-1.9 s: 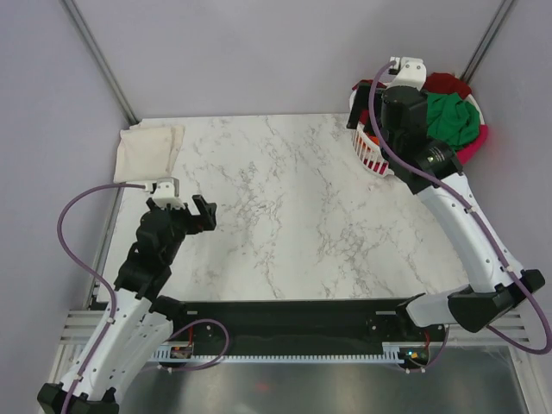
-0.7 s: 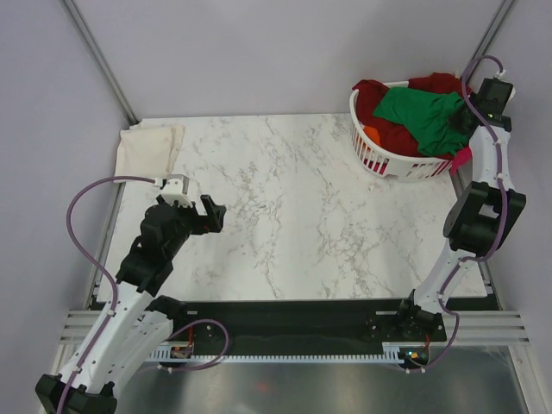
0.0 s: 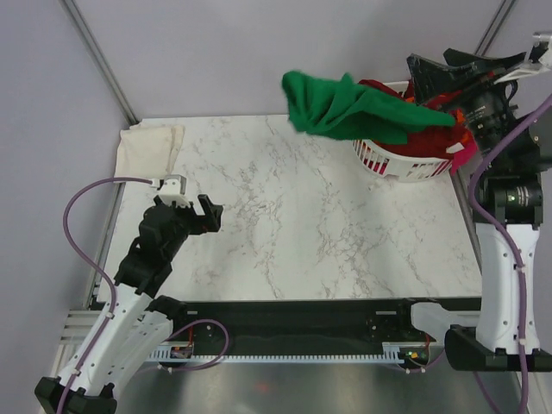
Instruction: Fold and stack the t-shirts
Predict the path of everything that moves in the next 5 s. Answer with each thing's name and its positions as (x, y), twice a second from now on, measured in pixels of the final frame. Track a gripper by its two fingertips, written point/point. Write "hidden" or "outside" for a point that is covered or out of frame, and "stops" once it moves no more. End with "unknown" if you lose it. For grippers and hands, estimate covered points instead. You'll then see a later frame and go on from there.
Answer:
green t-shirt: (354, 110) (309, 188) (309, 188) (309, 188) (309, 188) (302, 190) (290, 192) (284, 194) (282, 199) (283, 209) (285, 213)
robot's left gripper: (192, 206)/(220, 206) (194, 205)/(222, 203) (249, 243)/(270, 242) (273, 248)/(297, 249) (291, 247)/(291, 247) (227, 207)/(227, 207) (200, 224)/(200, 224) stops
robot's right gripper: (408, 56)/(441, 51) (351, 186)/(375, 194) (340, 208)/(364, 214) (340, 213)/(365, 218) (341, 215)/(365, 219) (343, 217)/(367, 221) (334, 219)/(358, 225) (325, 201)/(347, 208) (331, 196)/(331, 196) (326, 183)/(339, 185) (337, 201)/(363, 208)

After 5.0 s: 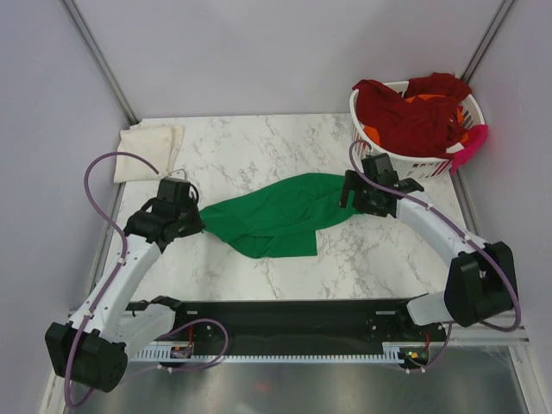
green t-shirt: (285, 213) (285, 213) (283, 213) (282, 213) (254, 210) (282, 241) (263, 209) (262, 172) stops
robot's left gripper: (200, 224)/(200, 224) (201, 224)/(201, 224) (201, 225)/(201, 225) (202, 225)/(202, 225) (162, 180)/(162, 180) (68, 213)/(68, 213) (176, 79)/(176, 79) (181, 151)/(205, 143) (201, 172)/(228, 166) (214, 231)/(238, 222) (220, 248)/(244, 239)
robot's right gripper: (339, 205)/(366, 211) (343, 221)/(358, 224) (343, 211)/(357, 214) (346, 211)/(346, 211) (363, 142)/(363, 142) (432, 168)/(432, 168) (342, 117)/(342, 118) (330, 106)/(355, 115) (320, 159)/(345, 164) (323, 169)/(346, 174) (324, 185)/(348, 190)

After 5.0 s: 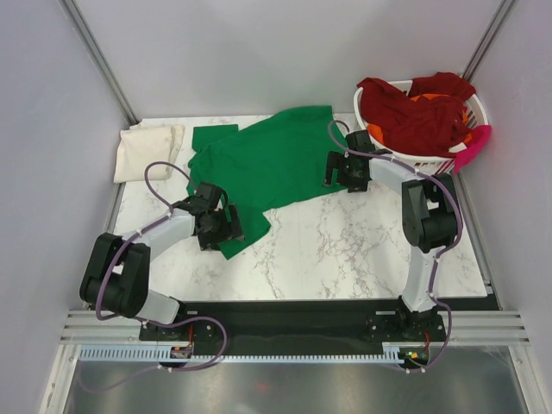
green t-shirt: (263, 170) (263, 170) (263, 170) (263, 170) (263, 170) (263, 170) (263, 171) (268, 181) (270, 198) (276, 206) (281, 214)
robot's left gripper: (220, 248)/(244, 239) (222, 241)/(222, 241) (208, 257)/(230, 246) (230, 247)/(230, 247) (224, 244)/(224, 244) (200, 231)/(200, 231) (199, 235)/(199, 235) (201, 233)/(201, 233) (205, 254)/(205, 254) (209, 272)/(209, 272) (201, 274)/(219, 264)
robot's right gripper: (324, 185)/(348, 190) (328, 188)/(352, 194) (329, 196)/(353, 202) (329, 197)/(353, 203) (335, 195)/(359, 201) (339, 193)/(364, 200) (346, 192)/(359, 195) (355, 208)/(355, 208) (362, 238)/(362, 238) (372, 238)/(372, 238) (365, 241)/(385, 256)

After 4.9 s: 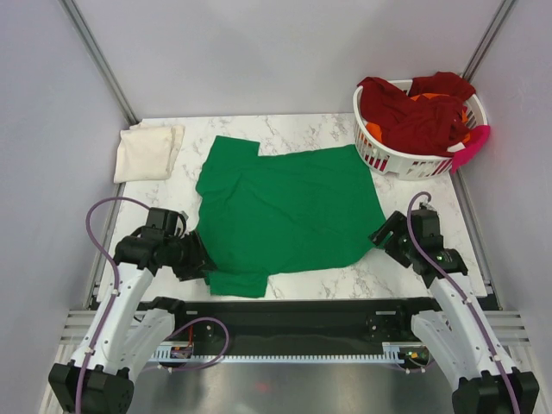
green t-shirt: (280, 214) (282, 216) (282, 216) (279, 214) (272, 210) (270, 209) (260, 208) (261, 207) (262, 207) (256, 206) (255, 206)
robot's left gripper: (205, 273)/(216, 267) (191, 216)/(208, 208) (195, 181)/(208, 176) (205, 176)/(205, 176) (182, 147)/(202, 141) (203, 163)/(217, 159) (192, 178)/(205, 173) (218, 174)/(236, 172) (208, 175)/(226, 171) (186, 168)/(207, 162) (174, 211)/(197, 199)
robot's right gripper: (369, 237)/(387, 251) (361, 226)/(382, 240) (358, 227)/(380, 239) (357, 229)/(380, 240) (355, 228)/(378, 239) (354, 225)/(377, 235) (354, 224)/(377, 234) (354, 225)/(377, 235) (354, 226)/(378, 235) (353, 223)/(376, 231) (309, 228)/(335, 224)

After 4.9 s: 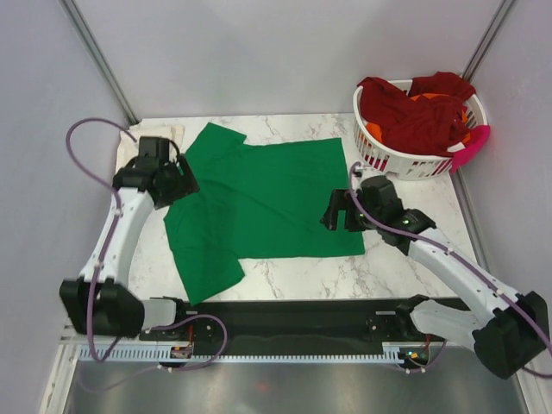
green t-shirt: (255, 206) (255, 206) (255, 206) (255, 206) (255, 206) (255, 206) (256, 205) (260, 204) (267, 205) (268, 201) (267, 196)
robot's left gripper: (173, 201)/(197, 190) (198, 270)/(216, 257) (208, 293)/(229, 281) (207, 293)/(220, 285) (215, 283)/(215, 283) (215, 282)/(215, 282) (214, 282)/(214, 282) (220, 269)/(220, 269) (207, 272)/(207, 272) (210, 228)/(210, 228) (214, 200)/(214, 200)
robot's right gripper: (321, 221)/(346, 220) (271, 262)/(295, 250) (301, 239)/(329, 234) (307, 243)/(335, 238) (320, 243)/(349, 240) (354, 246)/(376, 256) (356, 251)/(358, 252) (362, 243)/(362, 243) (367, 255)/(367, 255) (356, 217)/(356, 217) (355, 197)/(355, 197)

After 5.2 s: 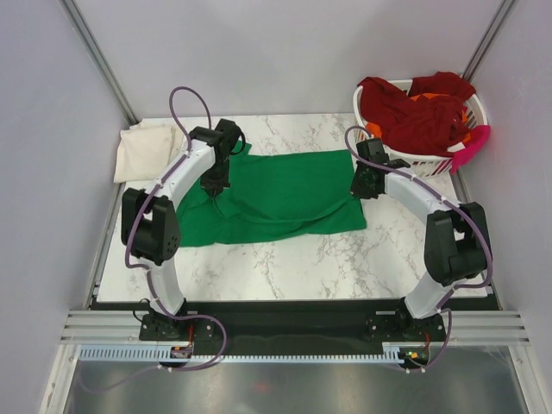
green t-shirt: (267, 194) (267, 191) (264, 188) (264, 187) (264, 187) (264, 187) (264, 188) (265, 189) (264, 193) (267, 206) (267, 206)
robot's left gripper: (213, 196)/(213, 196) (209, 186)/(209, 186) (209, 178)/(211, 178) (179, 183)/(205, 182) (170, 234)/(192, 223) (168, 226)/(189, 215) (169, 236)/(187, 225) (177, 229)/(177, 229) (168, 224)/(168, 224) (161, 241)/(179, 229) (202, 225)/(205, 224)
robot's right gripper: (356, 195)/(356, 195) (355, 194)/(355, 194) (349, 187)/(353, 188) (355, 183)/(381, 193) (348, 223)/(371, 231) (359, 222)/(360, 223) (359, 224)/(359, 224) (356, 225)/(356, 225) (360, 230)/(360, 230) (359, 234)/(379, 245) (359, 226)/(383, 238)

